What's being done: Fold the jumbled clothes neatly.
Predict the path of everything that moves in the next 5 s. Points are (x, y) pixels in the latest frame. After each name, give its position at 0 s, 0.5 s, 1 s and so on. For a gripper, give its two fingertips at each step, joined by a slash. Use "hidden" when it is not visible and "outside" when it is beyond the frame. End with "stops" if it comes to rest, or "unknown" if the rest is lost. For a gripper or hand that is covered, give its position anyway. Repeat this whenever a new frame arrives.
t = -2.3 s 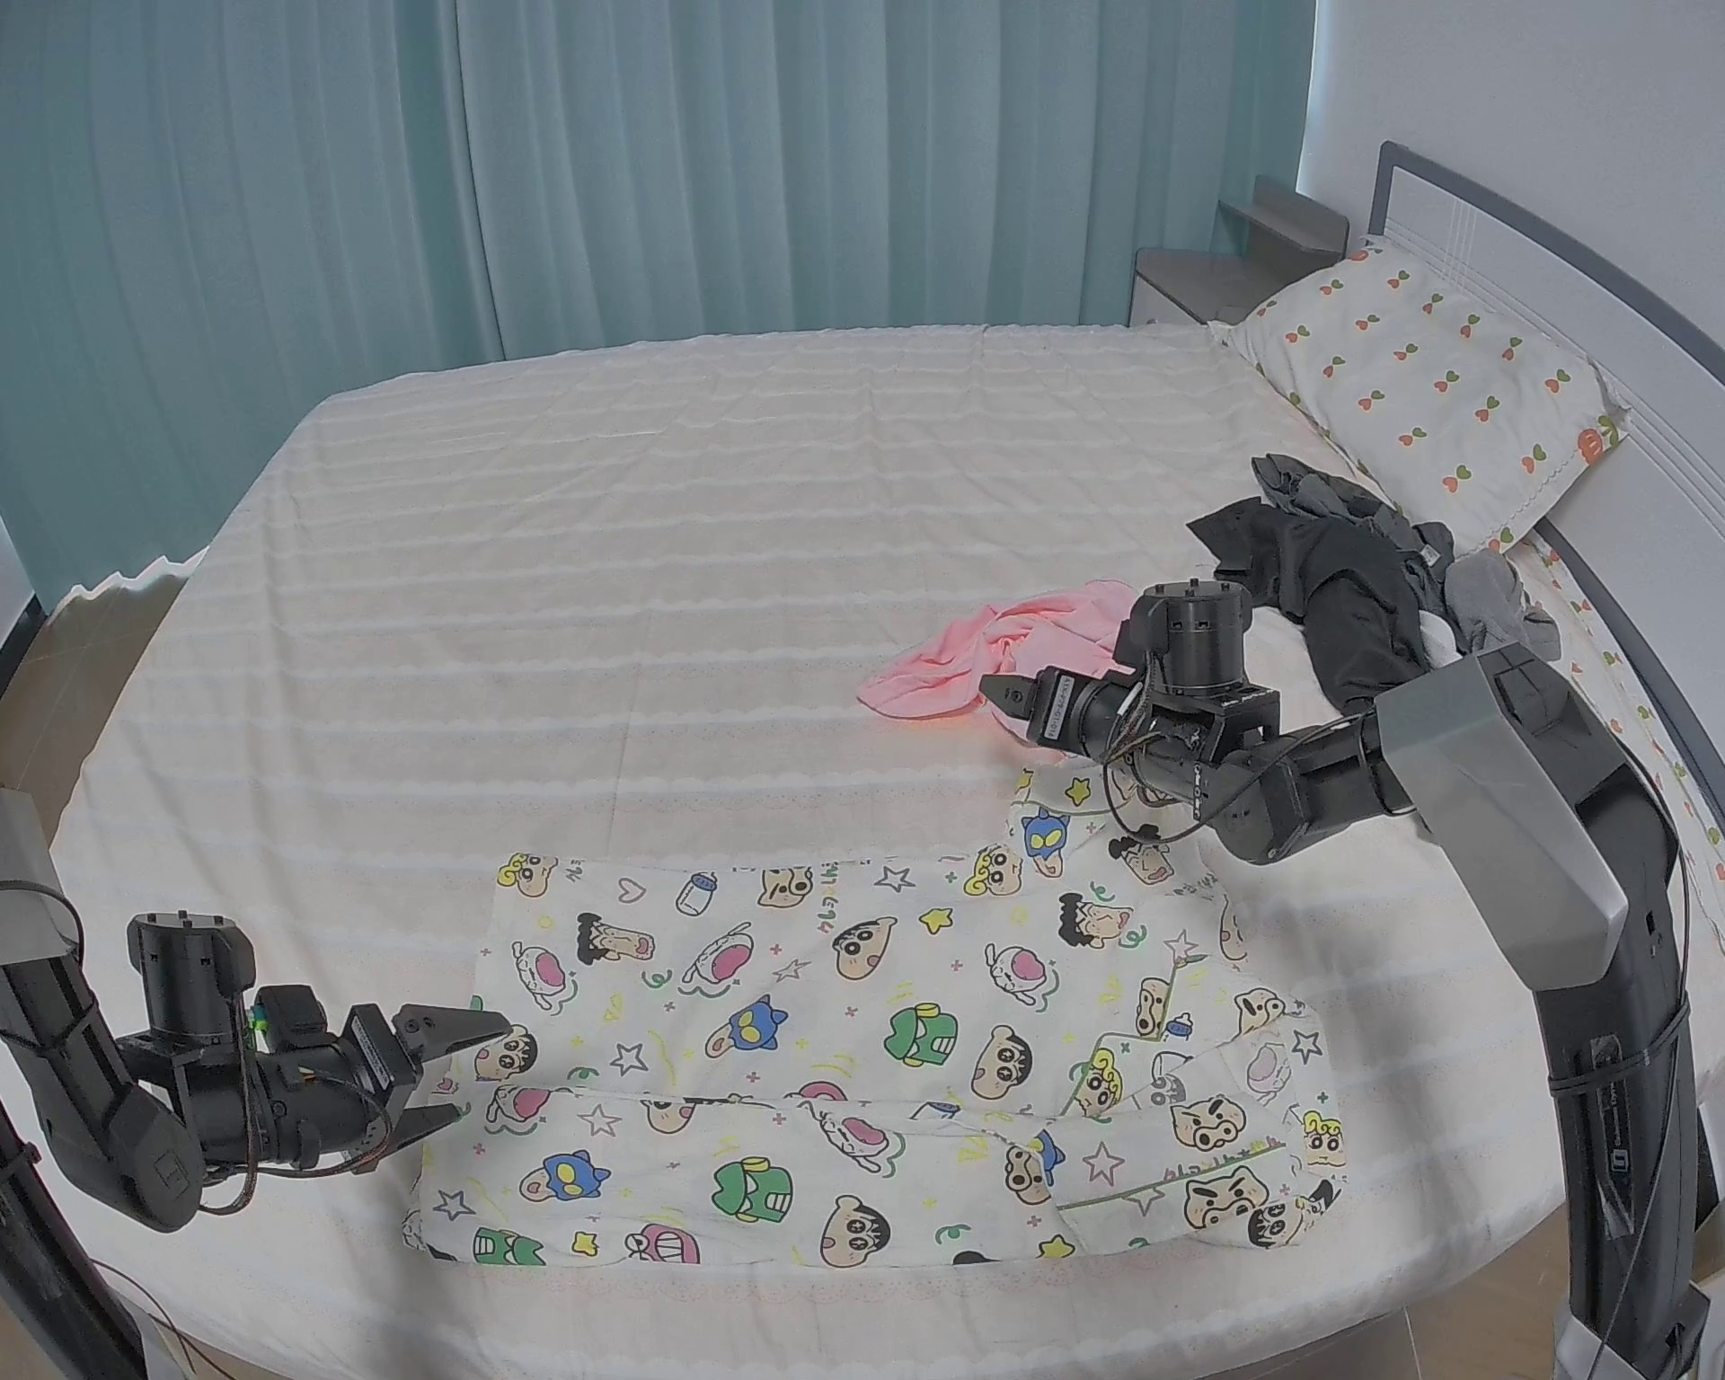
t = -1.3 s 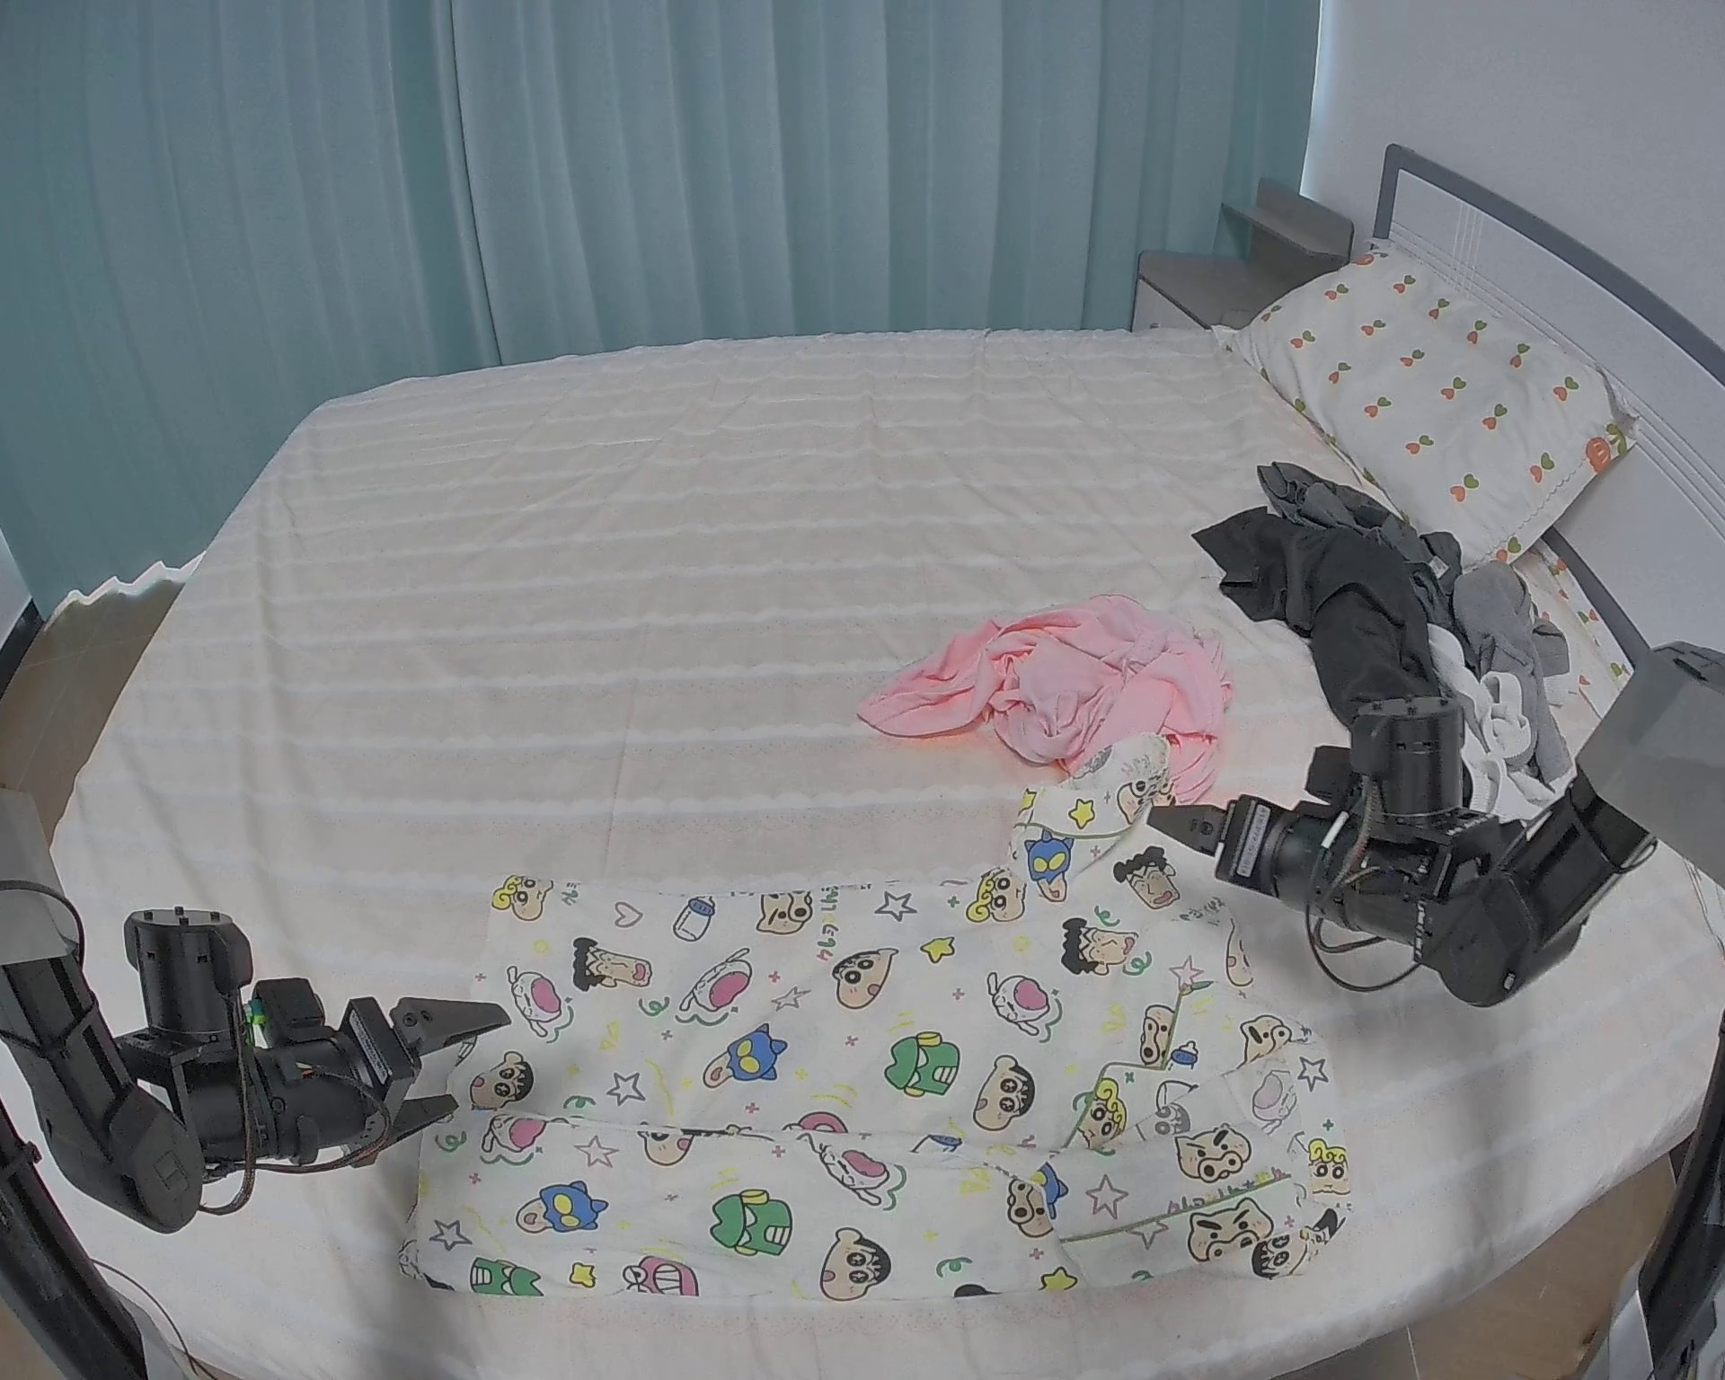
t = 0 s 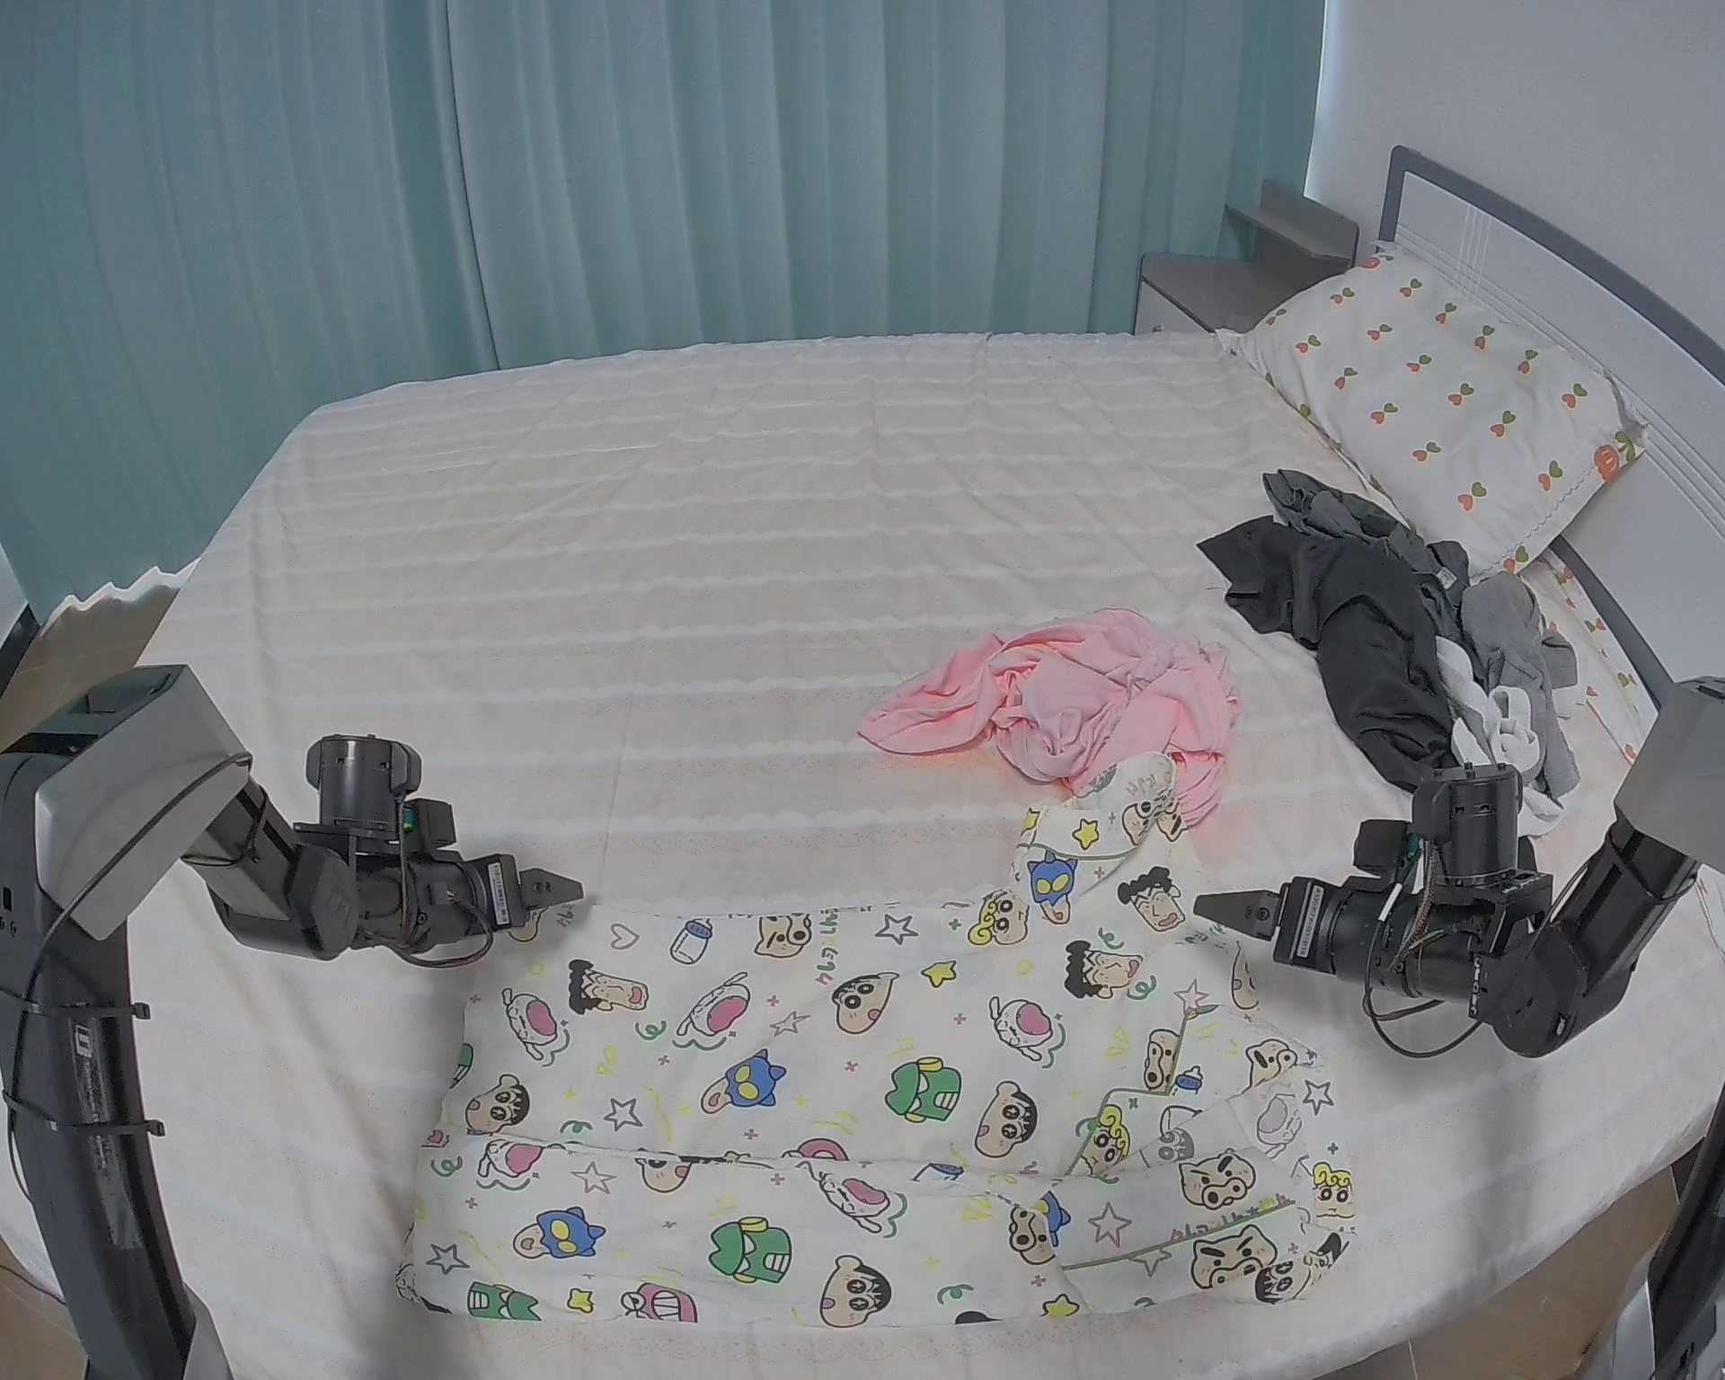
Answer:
white cartoon-print shirt: (903, 1094) (903, 1094) (898, 1093) (893, 1091) (889, 1089) (889, 1089) (888, 1087) (879, 1085) (865, 1085) (860, 1094) (866, 1121)
robot's left gripper: (488, 912)/(578, 893) (507, 924)/(595, 907) (519, 911)/(523, 910) (507, 880)/(512, 879) (504, 871)/(508, 869) (501, 870)/(506, 868) (492, 862)/(497, 861) (473, 837)/(478, 835) (454, 822)/(459, 820) (446, 836)/(450, 835) (434, 896)/(438, 896)
robot's right gripper: (1199, 905)/(1285, 928) (1195, 910)/(1280, 933) (1197, 895)/(1281, 919) (1174, 857)/(1259, 879) (1126, 868)/(1204, 878) (1136, 885)/(1145, 885) (1145, 884)/(1148, 884) (1165, 869)/(1167, 869) (1179, 868)/(1181, 868) (1197, 884)/(1199, 884) (1206, 937)/(1208, 937)

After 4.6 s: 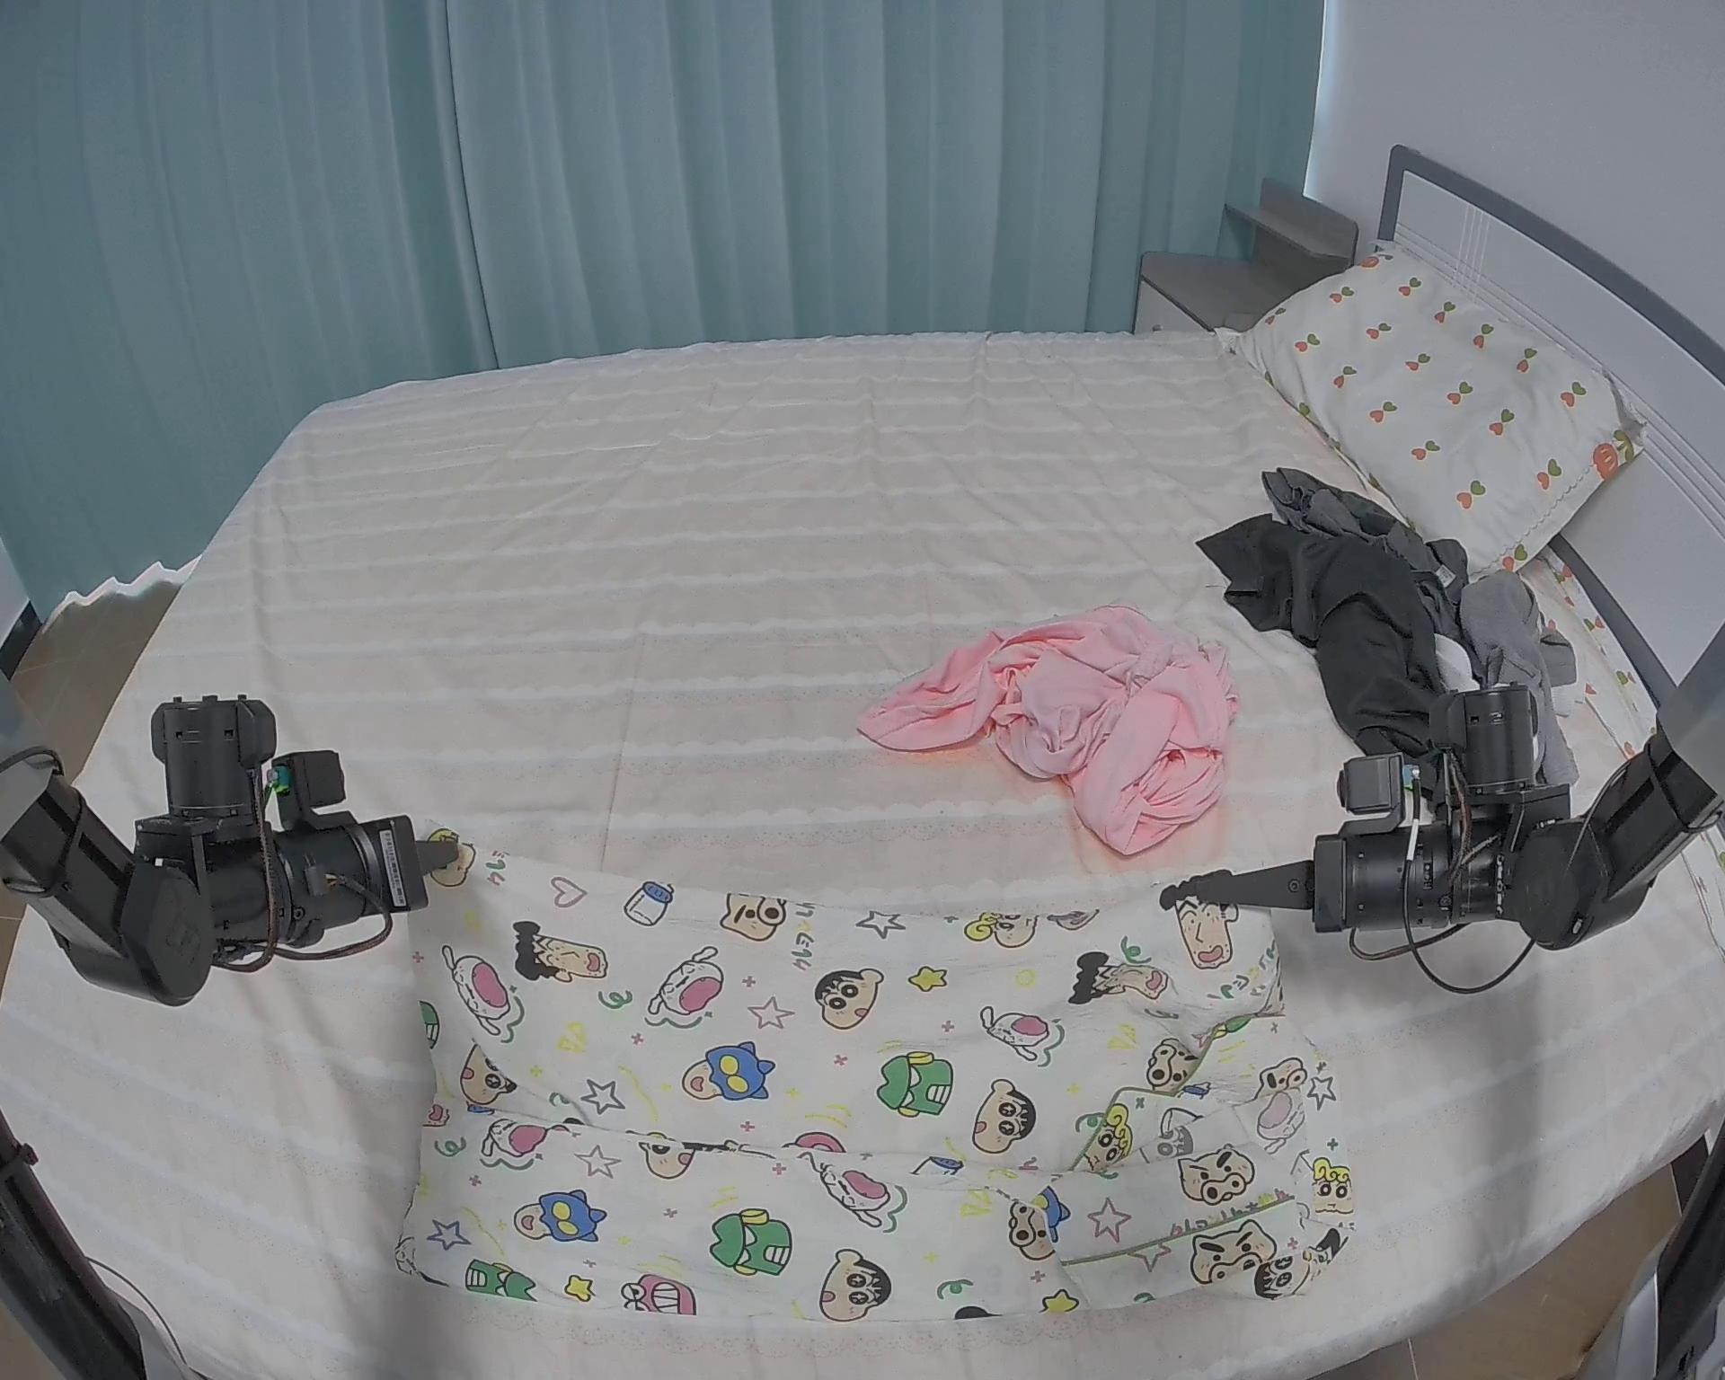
white cartoon-print shirt: (860, 1097) (868, 1127) (879, 1154) (887, 1164) stops
robot's left gripper: (445, 849)/(451, 848) (430, 904)/(435, 904) (434, 967)/(440, 968) (459, 1041)/(463, 1042) (473, 1085)/(477, 1085) (477, 1094)/(482, 1094) (438, 1092)/(519, 1104) (404, 1094)/(463, 1048) (410, 1091)/(406, 1004) (396, 1093)/(380, 1003) (395, 1093)/(379, 1003)
robot's right gripper: (1199, 890)/(1201, 890) (1208, 953)/(1209, 952) (1211, 1033)/(1213, 1032) (1216, 1095)/(1218, 1094) (1220, 1141)/(1223, 1140) (1231, 1155)/(1233, 1154) (1213, 1177)/(1256, 1156) (1269, 1123)/(1322, 1095) (1276, 950)/(1348, 940) (1167, 977)/(1249, 972) (1141, 1017)/(1219, 1004)

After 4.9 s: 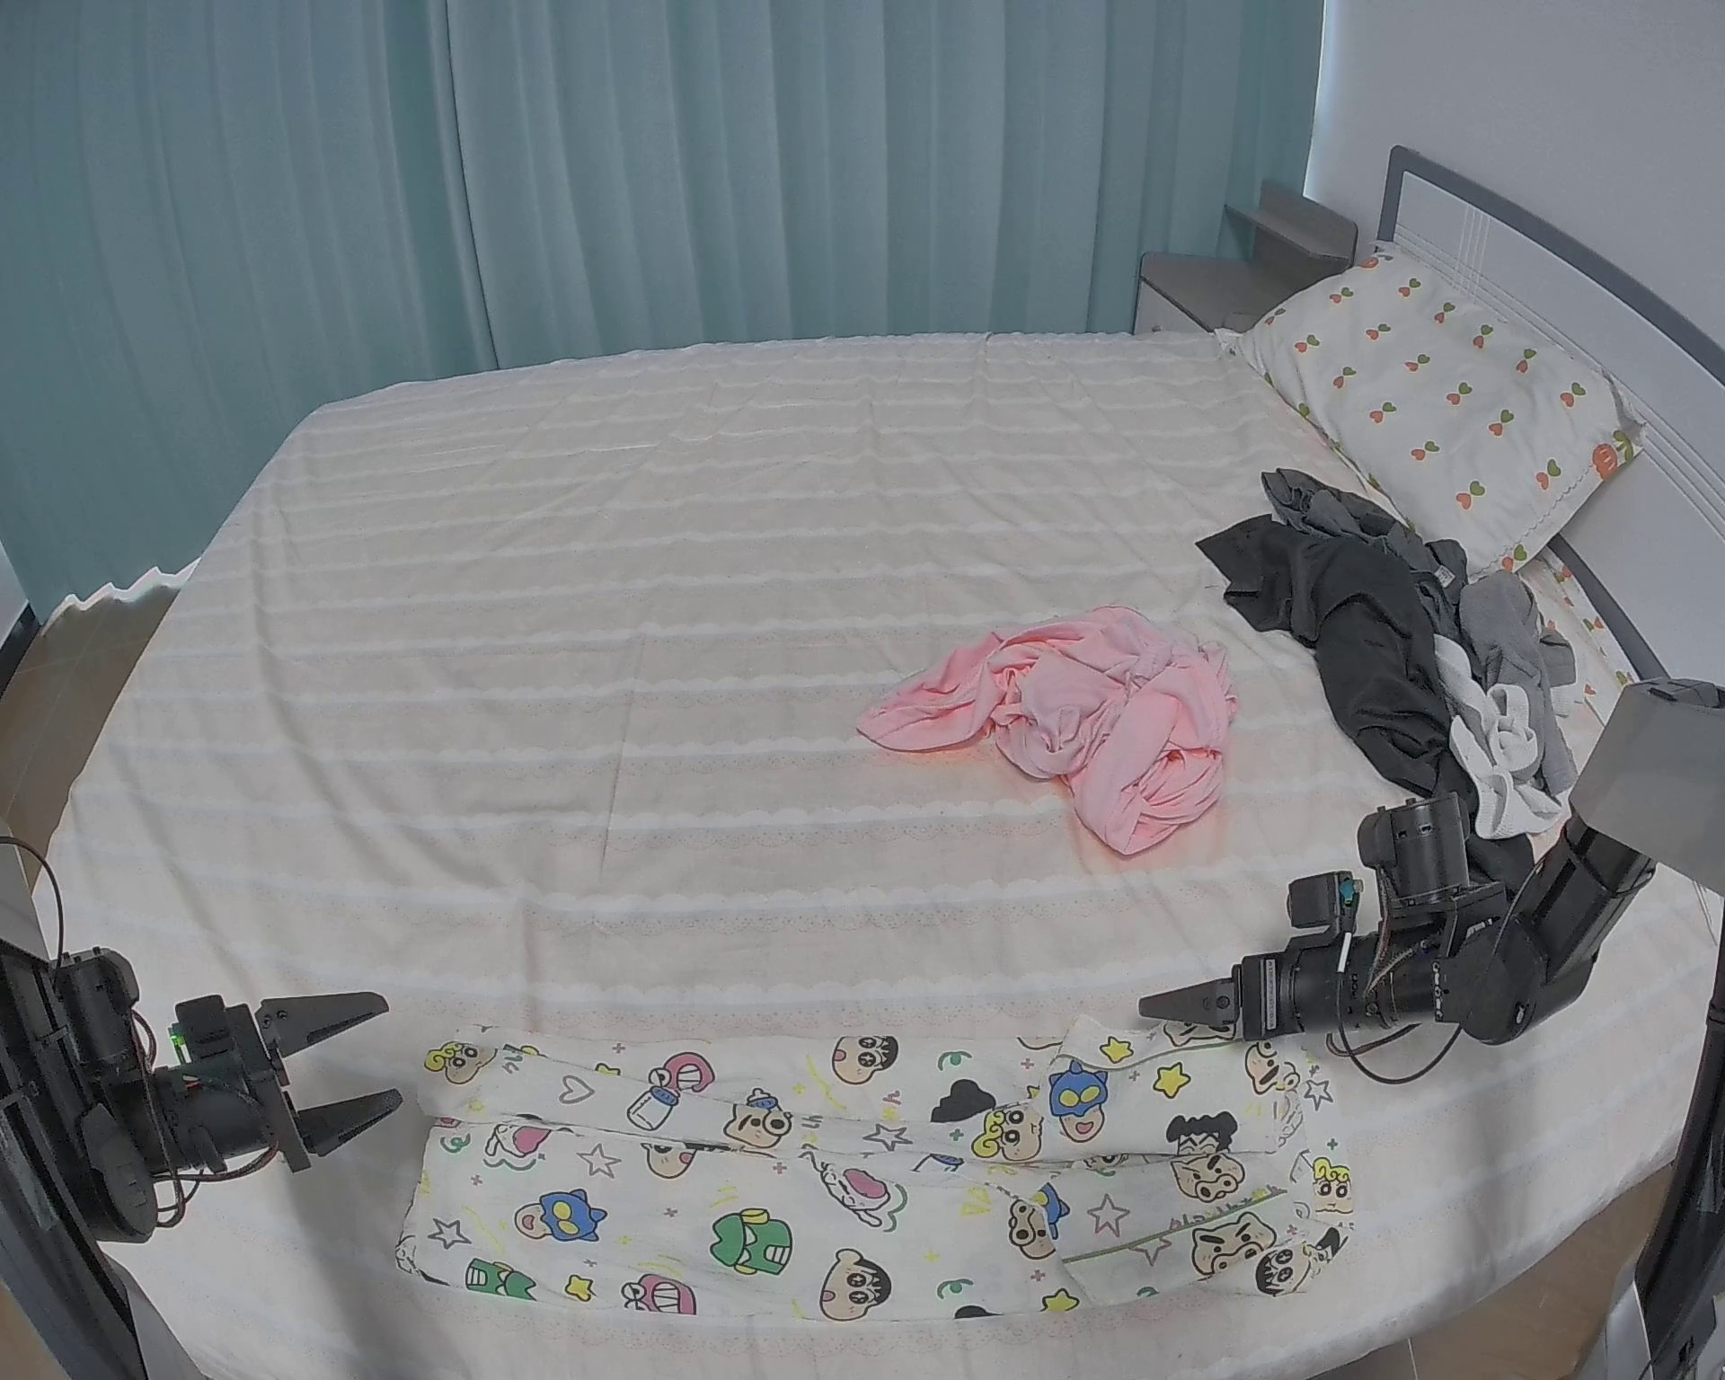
robot's left gripper: (395, 1094)/(379, 1003) (396, 1094)/(379, 1004) (396, 1094)/(379, 1004) (396, 1094)/(379, 1004) (396, 1094)/(379, 1004) (396, 1094)/(379, 1004) (396, 1094)/(380, 1004) (395, 1094)/(380, 1004) (396, 1094)/(380, 1004) (395, 1093)/(380, 1003) (392, 1025)/(417, 944)
robot's right gripper: (1143, 1007)/(1221, 996) (1166, 1044)/(1198, 1038) (1182, 1028)/(1186, 1027) (1180, 1049)/(1183, 1047) (1181, 1123)/(1184, 1120) (1193, 1053)/(1196, 1051) (1170, 1049)/(1229, 1028) (1197, 955)/(1275, 943) (1109, 1042)/(1187, 1040) (1132, 1086)/(1211, 1088) (1181, 1066)/(1254, 1065)

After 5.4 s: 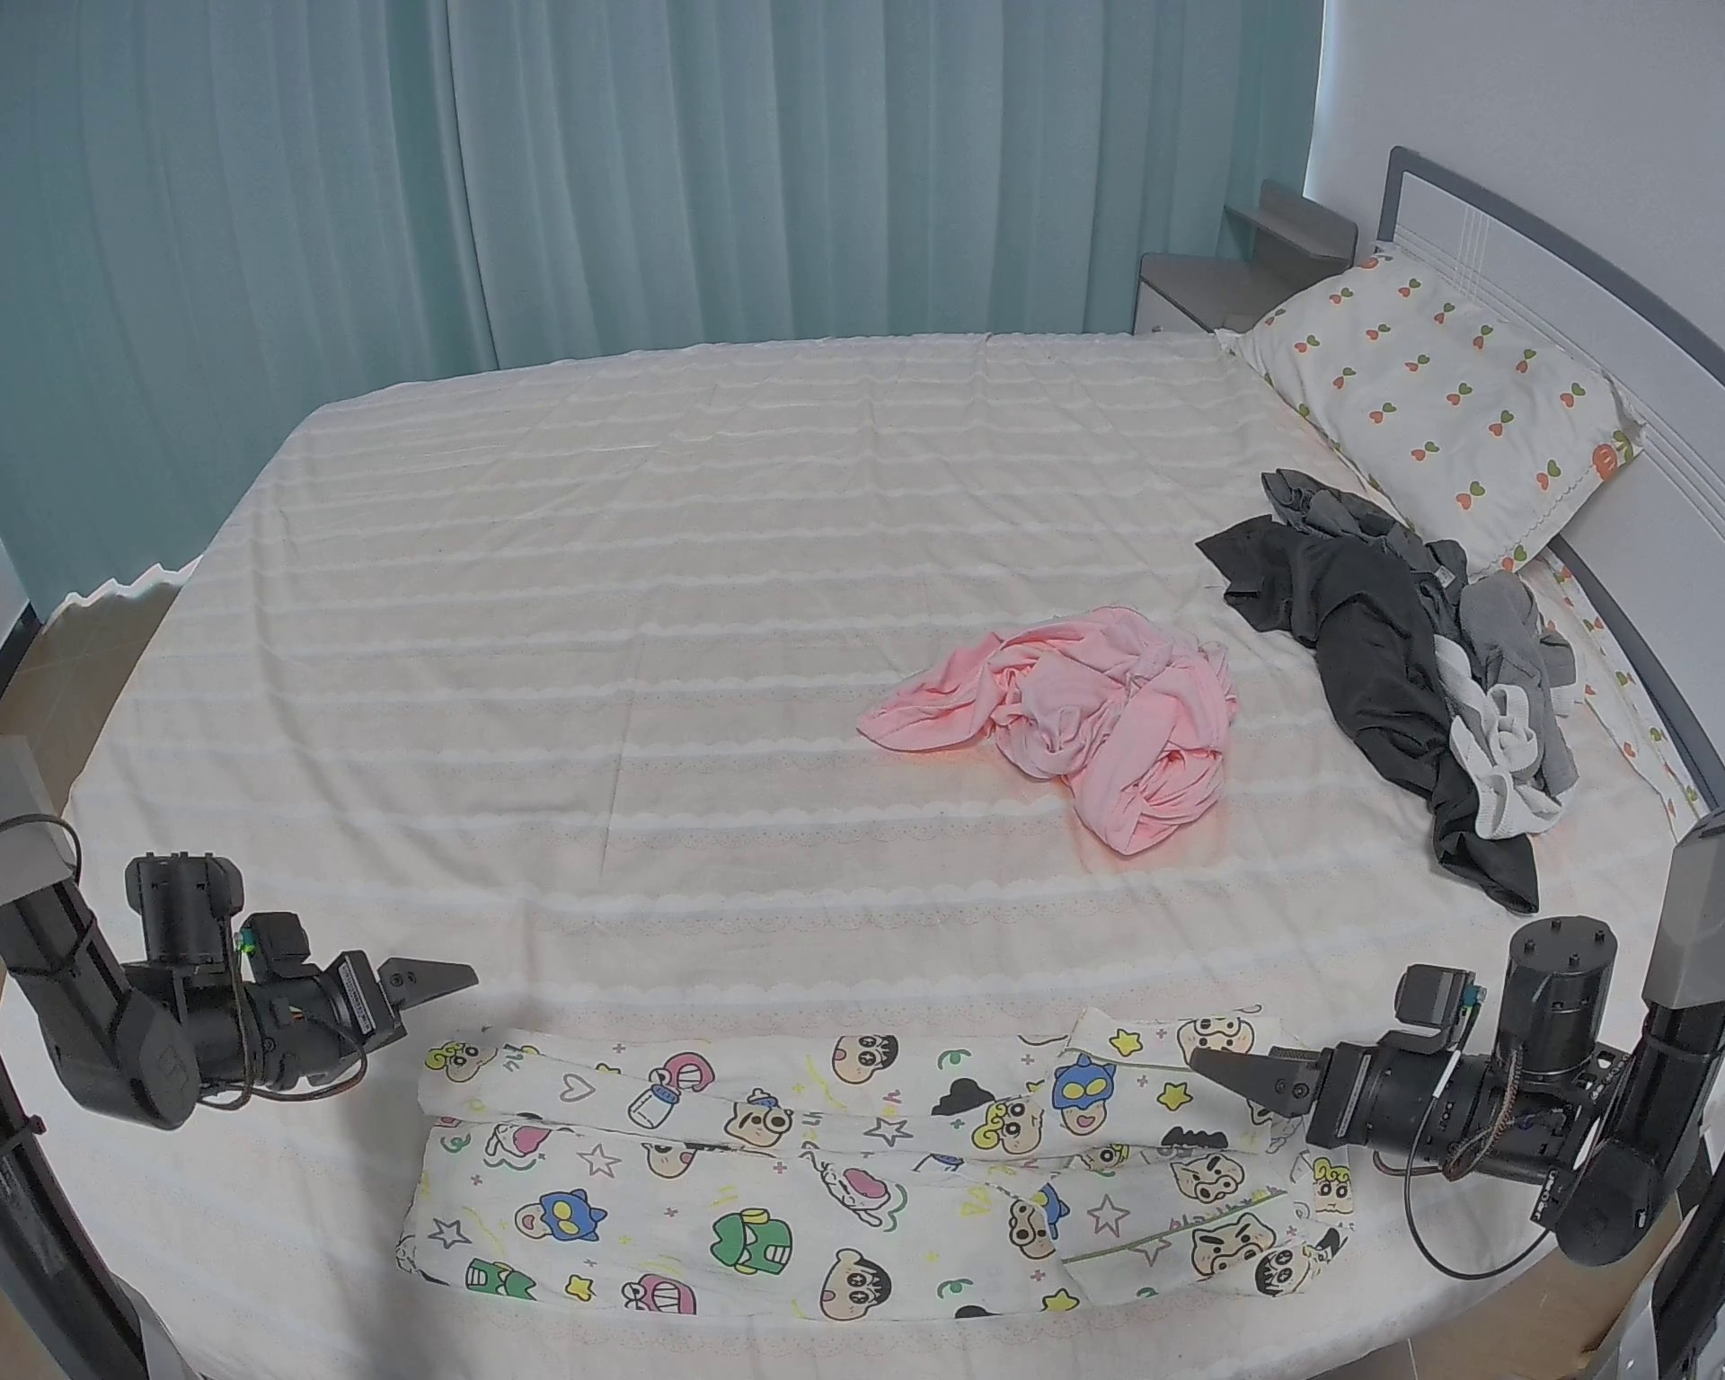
robot's left gripper: (404, 1029)/(470, 976) (402, 1005)/(484, 976) (439, 1055)/(508, 1032) (467, 1085)/(471, 1084) (443, 1120)/(448, 1120) (443, 1140)/(448, 1140) (398, 1147)/(475, 1143) (392, 1122)/(479, 1116) (438, 1140)/(532, 1144) (477, 1160)/(523, 1163) (476, 1156)/(482, 1156)
robot's right gripper: (1198, 1056)/(1273, 1057) (1193, 1057)/(1269, 1056) (1188, 1063)/(1265, 1061) (1186, 1066)/(1264, 1064) (1187, 1066)/(1264, 1064) (1186, 1067)/(1264, 1064) (1186, 1066)/(1264, 1064) (1186, 1062)/(1267, 1060) (1191, 1047)/(1271, 1045) (1195, 1043)/(1274, 1042) (1209, 1021)/(1285, 1024)

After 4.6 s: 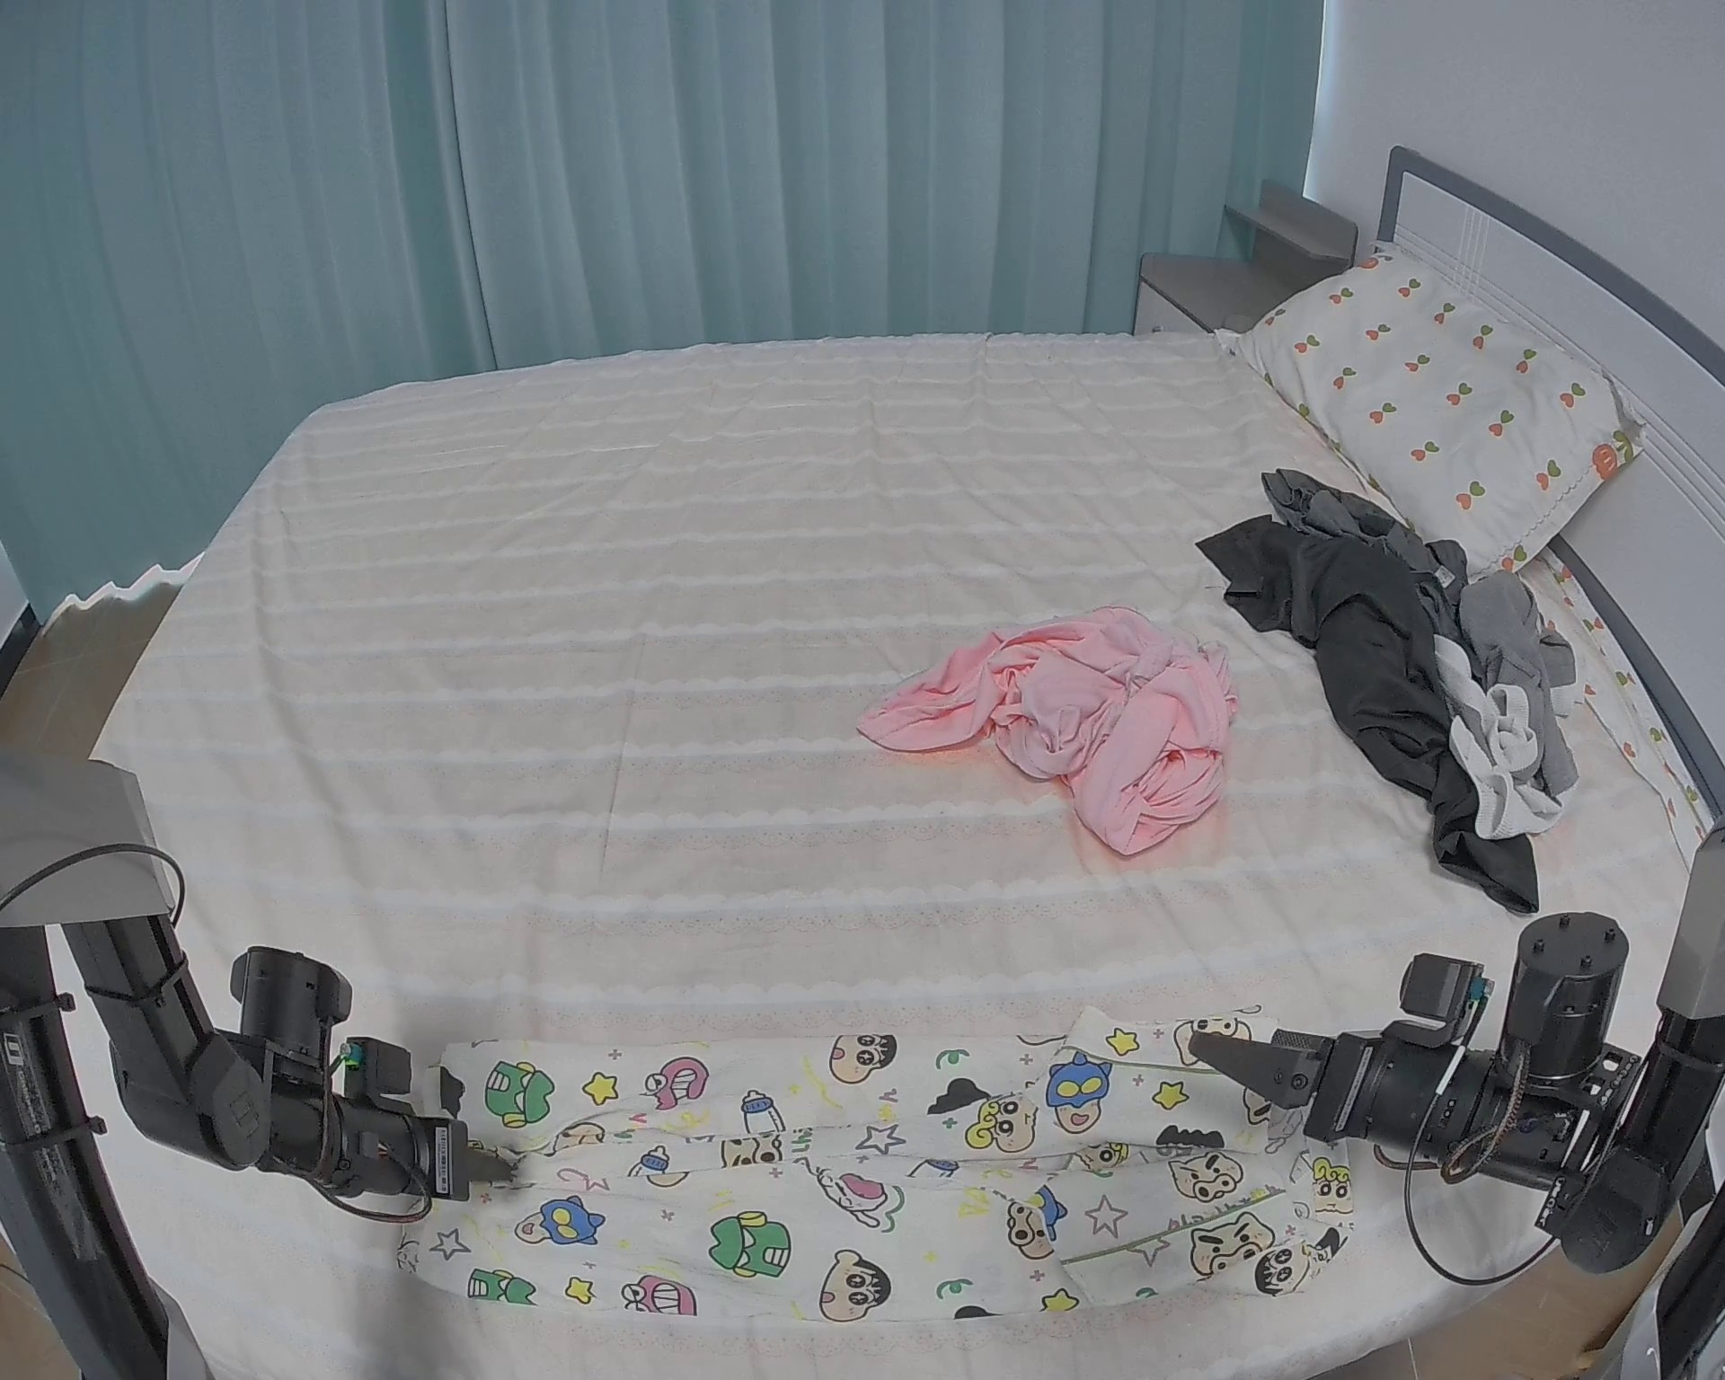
white cartoon-print shirt: (887, 1172) (871, 1170) (776, 1156) (593, 1127) (522, 1113) (522, 1111) (576, 1113) (619, 1120) (644, 1120) (658, 1099) (664, 1056)
robot's left gripper: (492, 1169)/(507, 1170) (461, 1147)/(467, 1147) (355, 1092)/(360, 1090) (193, 1010)/(196, 1006) (97, 946)/(99, 941) (249, 942)/(253, 938) (486, 956)/(494, 954) (710, 1005)/(719, 1003) (672, 1053)/(810, 1021) (610, 1078)/(758, 1046) (576, 1124)/(708, 1092)
robot's right gripper: (1198, 1040)/(1277, 1040) (1212, 1015)/(1287, 1019) (1234, 986)/(1304, 990) (1235, 985)/(1305, 989) (1237, 985)/(1306, 990) (1241, 982)/(1310, 988) (1244, 980)/(1311, 987) (1245, 980)/(1312, 987) (1244, 982)/(1311, 989) (1241, 985)/(1308, 991) (1225, 1004)/(1295, 1008)

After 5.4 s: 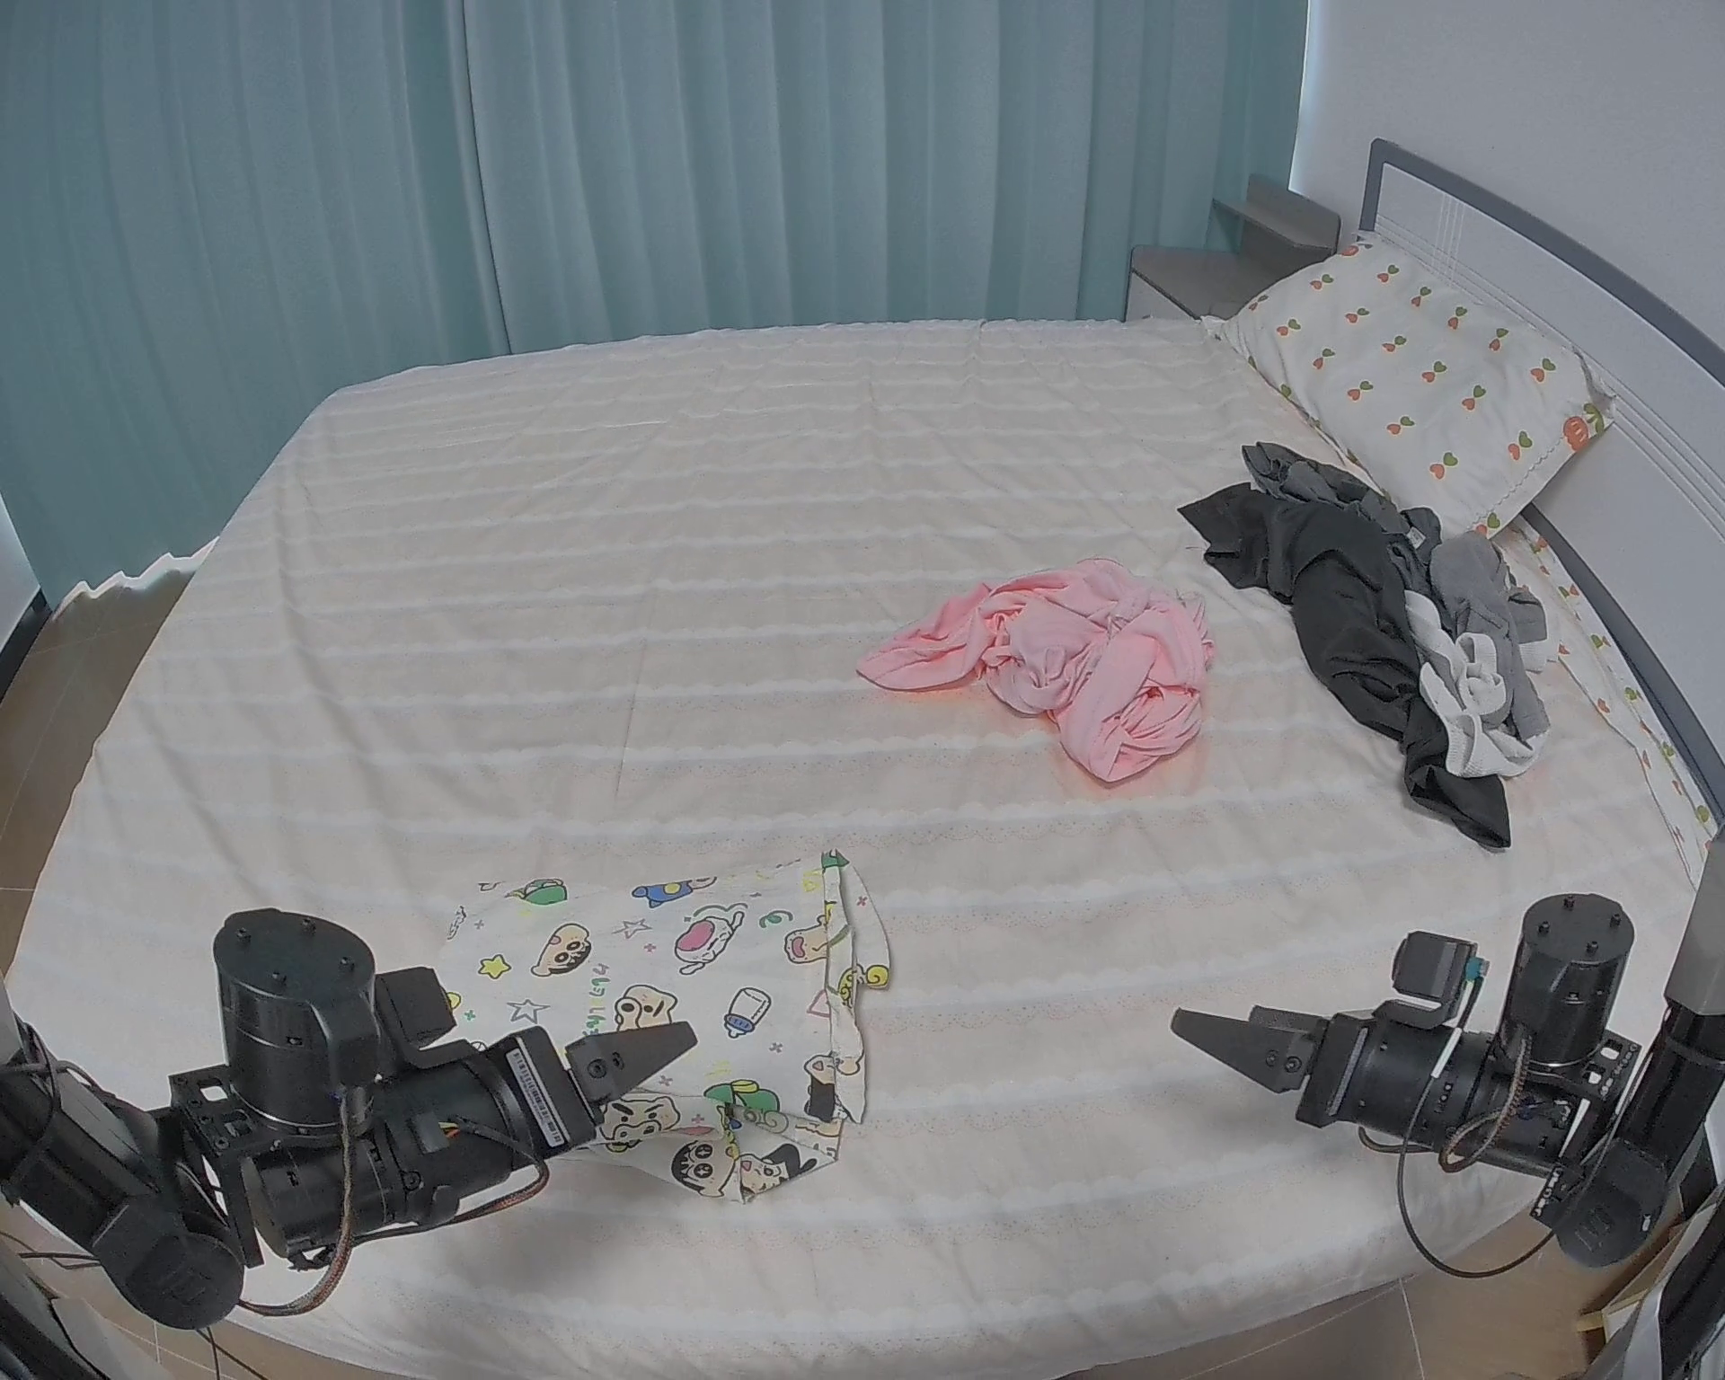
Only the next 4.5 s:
white cartoon-print shirt: (668, 1021) (722, 1024) (776, 1040) stops
robot's left gripper: (571, 1086)/(684, 1034) (536, 1073)/(634, 1006) stops
robot's right gripper: (1181, 1019)/(1255, 1017) (1016, 1036)/(1104, 1024) (931, 1073)/(1027, 1063) (891, 1092)/(990, 1080) (857, 1116)/(956, 1100) (918, 1116)/(922, 1115) (961, 1122)/(966, 1121) (991, 1155)/(996, 1154) (959, 1149)/(1035, 1134) (920, 1130)/(1021, 1116)

